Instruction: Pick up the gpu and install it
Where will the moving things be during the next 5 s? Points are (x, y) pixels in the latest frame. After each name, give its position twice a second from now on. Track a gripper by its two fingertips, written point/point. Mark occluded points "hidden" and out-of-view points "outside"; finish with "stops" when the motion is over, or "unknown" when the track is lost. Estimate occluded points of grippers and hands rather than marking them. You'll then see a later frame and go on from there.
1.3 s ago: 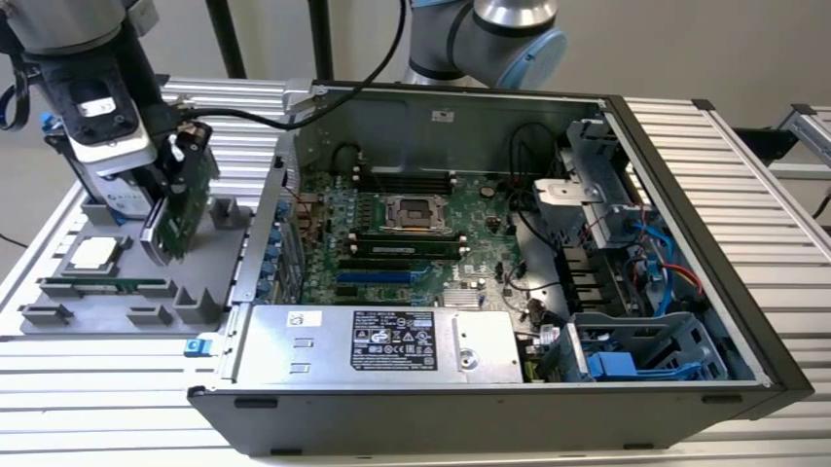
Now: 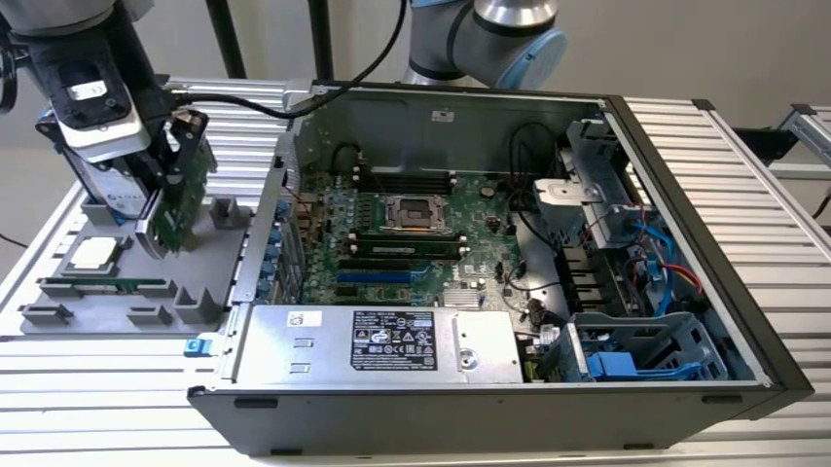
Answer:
green graphics card: (178, 197) (176, 195) (175, 192) (173, 189) (172, 187) (171, 184) (169, 180) (168, 177) (166, 174) (164, 171) (163, 167)
gripper: (164, 198)/(164, 198) (163, 195)/(163, 195) (161, 192)/(161, 192) (160, 190)/(160, 190) (159, 187)/(159, 187) (157, 184)/(157, 184) (155, 181)/(155, 181) (154, 178)/(154, 178) (152, 174)/(152, 174) (151, 171)/(151, 171) (149, 167)/(149, 167)

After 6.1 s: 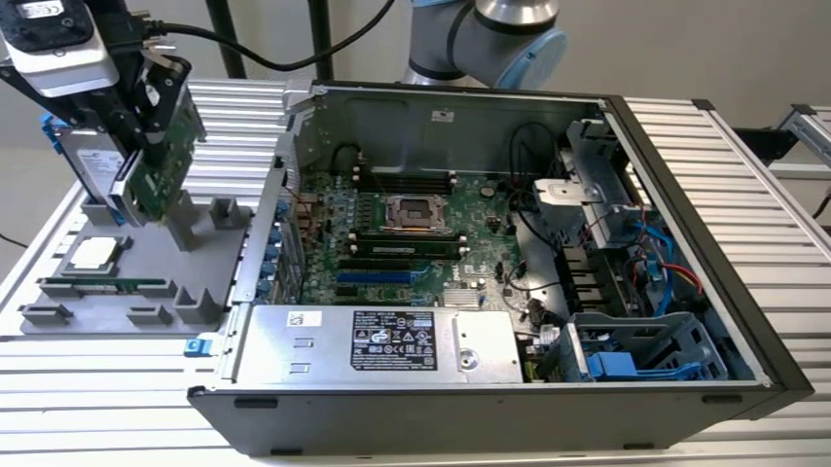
green graphics card: (158, 160) (157, 156) (155, 153) (154, 150) (152, 147) (150, 143) (149, 139) (148, 136) (146, 132) (144, 129) (142, 125)
gripper: (145, 160)/(145, 160) (143, 156)/(143, 156) (142, 153)/(142, 153) (140, 149)/(140, 149) (138, 145)/(138, 145) (137, 142)/(137, 142) (135, 139)/(135, 139) (134, 136)/(134, 136) (132, 133)/(132, 133) (131, 130)/(131, 130) (129, 126)/(129, 126)

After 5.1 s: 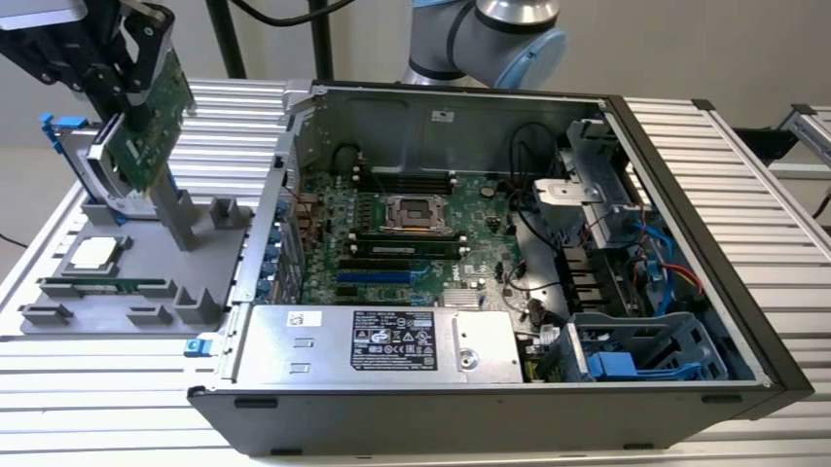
green graphics card: (142, 125) (140, 121) (138, 117) (136, 114) (134, 110) (133, 107) (132, 105) (131, 104) (133, 104) (137, 104) (141, 104)
gripper: (129, 126)/(129, 126) (127, 122)/(127, 122) (125, 118)/(125, 118) (123, 114)/(123, 114) (121, 111)/(121, 111) (120, 108)/(120, 108) stops

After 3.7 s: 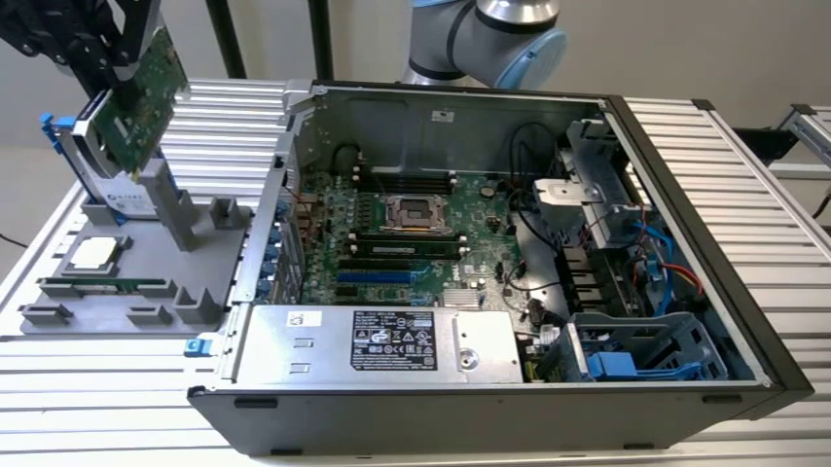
green graphics card: (131, 104) (135, 104) (139, 104) (143, 104) (147, 104) (154, 104) (161, 104) (169, 104) (177, 104) (184, 104) (192, 104)
gripper: (118, 103)/(118, 103) (118, 103)/(118, 103) (120, 103)/(120, 103) (126, 103)/(126, 103) (134, 103)/(134, 103) (142, 104)/(142, 104) (150, 104)/(150, 104) (158, 104)/(158, 104) (167, 104)/(167, 104) (176, 105)/(176, 105) (185, 105)/(185, 105)

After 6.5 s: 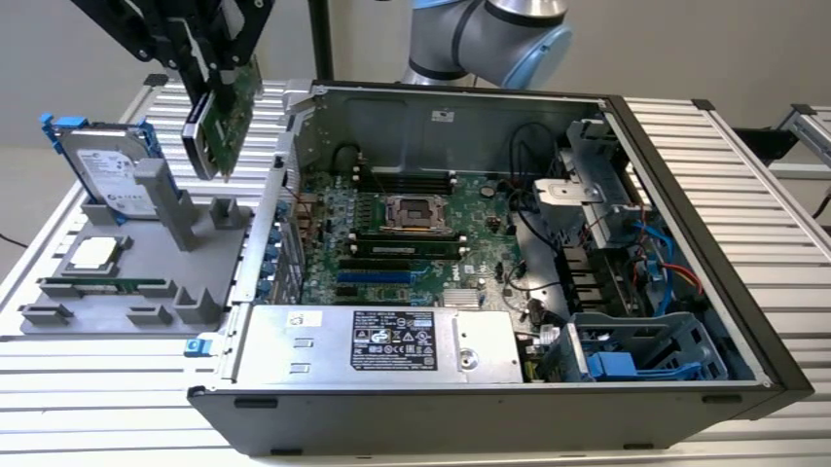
green graphics card: (222, 105) (233, 105) (243, 105) (254, 105) (264, 105) (277, 105) (289, 105) (301, 106) (311, 106) (322, 106) (333, 106)
gripper: (216, 106)/(216, 106) (227, 106)/(227, 106) (237, 106)/(237, 106) (248, 107)/(248, 107) (260, 107)/(260, 107) (272, 107)/(272, 107) (286, 108)/(286, 108) (298, 108)/(298, 108) (310, 109)/(310, 109) (323, 109)/(323, 109) (335, 109)/(335, 109)

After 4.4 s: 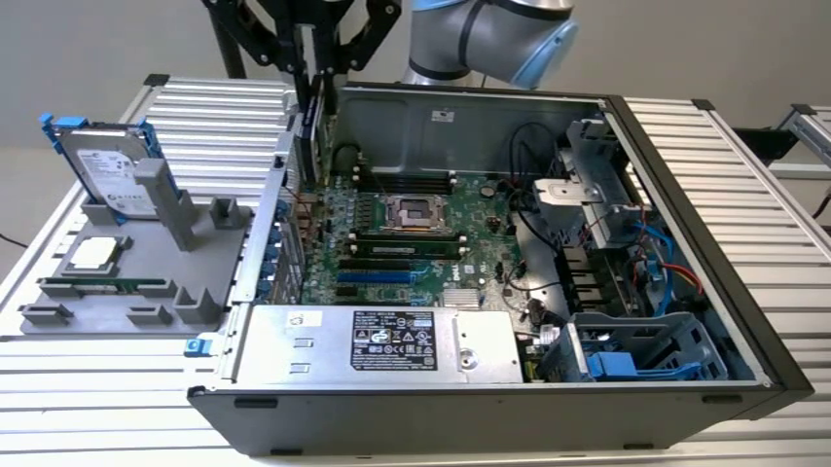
green graphics card: (319, 106) (331, 106) (342, 106) (355, 106) (367, 106) (378, 106) (388, 106) (396, 106) (404, 107) (412, 108) (418, 108)
gripper: (320, 109)/(320, 109) (333, 109)/(333, 109) (344, 110)/(344, 110) (357, 110)/(357, 110) (367, 110)/(367, 110) (378, 111)/(378, 111) (389, 111)/(389, 111) (397, 111)/(397, 111) (404, 111)/(404, 111) (410, 111)/(410, 111) (417, 112)/(417, 112)

